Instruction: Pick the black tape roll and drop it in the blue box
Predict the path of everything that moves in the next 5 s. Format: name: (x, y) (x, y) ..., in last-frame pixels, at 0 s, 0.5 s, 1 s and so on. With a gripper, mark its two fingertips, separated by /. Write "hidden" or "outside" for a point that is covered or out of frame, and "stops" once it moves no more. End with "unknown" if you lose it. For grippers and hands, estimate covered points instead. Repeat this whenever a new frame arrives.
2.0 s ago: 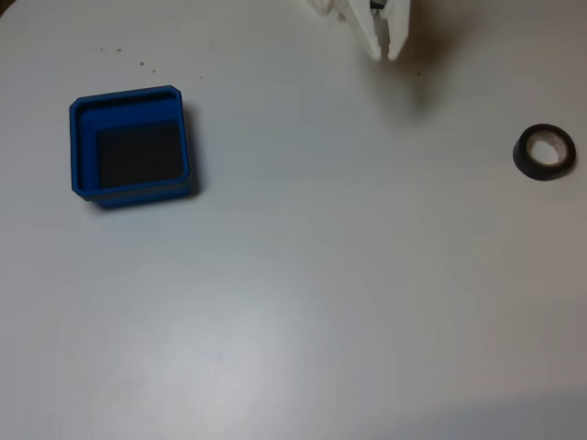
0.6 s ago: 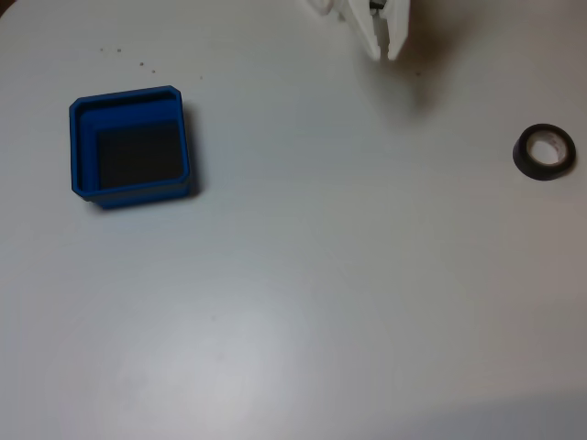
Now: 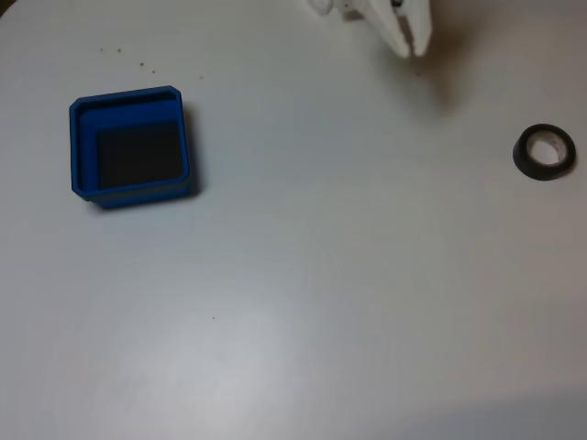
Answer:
white robot gripper: (405, 56)/(419, 55) (489, 25)/(499, 20) (506, 45)/(515, 38) (506, 78)/(514, 70) (510, 100)/(519, 90) (516, 124)/(527, 112) (525, 141)/(536, 128) (526, 141)/(537, 128) (526, 141)/(537, 128) (529, 145)/(541, 129) (532, 149)/(546, 130)

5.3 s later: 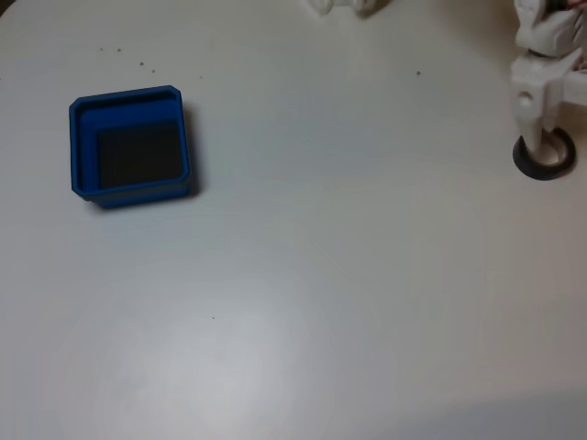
black tape roll: (544, 152) (544, 152) (544, 152) (544, 152) (544, 151) (544, 150) (543, 148) (541, 151) (490, 143) (420, 131) (271, 101)
white robot gripper: (535, 151)/(549, 130) (534, 155)/(551, 135) (534, 159)/(554, 140) (521, 165)/(544, 144) (520, 171)/(540, 149) (522, 174)/(537, 154) (522, 173)/(536, 156) (518, 176)/(533, 159) (461, 163)/(479, 147) (386, 143)/(406, 131) (237, 97)/(255, 97)

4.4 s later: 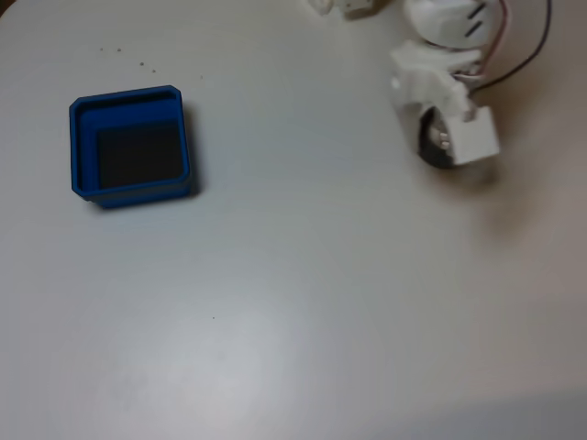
black tape roll: (449, 137) (300, 107) (198, 89) (165, 99) (143, 122) (137, 131) (137, 137) (141, 143) (144, 150) (146, 154) (146, 154)
white robot gripper: (415, 152)/(436, 137) (267, 106)/(285, 104) (167, 77)/(184, 83) (138, 86)/(153, 94) (117, 106)/(132, 117) (111, 115)/(125, 126) (112, 120)/(125, 131) (115, 123)/(129, 135) (120, 128)/(136, 141) (129, 136)/(147, 152) (123, 132)/(138, 146)

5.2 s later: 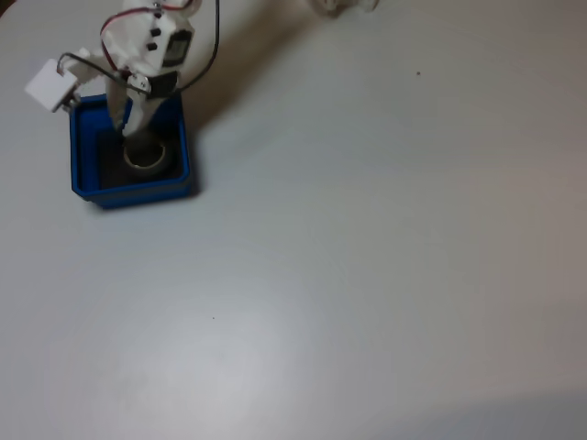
white robot gripper: (116, 127)/(126, 136) (119, 111)/(133, 119) (195, 115)/(216, 117) (303, 104)/(323, 105) (410, 93)/(430, 92) (428, 88)/(445, 85) (390, 87)/(406, 84) (370, 79)/(385, 78) (366, 82)/(380, 80) (364, 100)/(375, 96) (369, 91)/(382, 89)

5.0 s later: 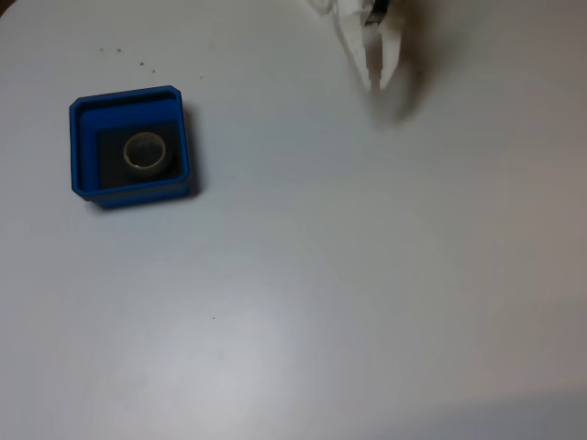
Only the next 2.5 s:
white robot gripper: (369, 91)/(382, 89) (357, 72)/(372, 73) (357, 73)/(372, 73) (357, 72)/(373, 72) stops

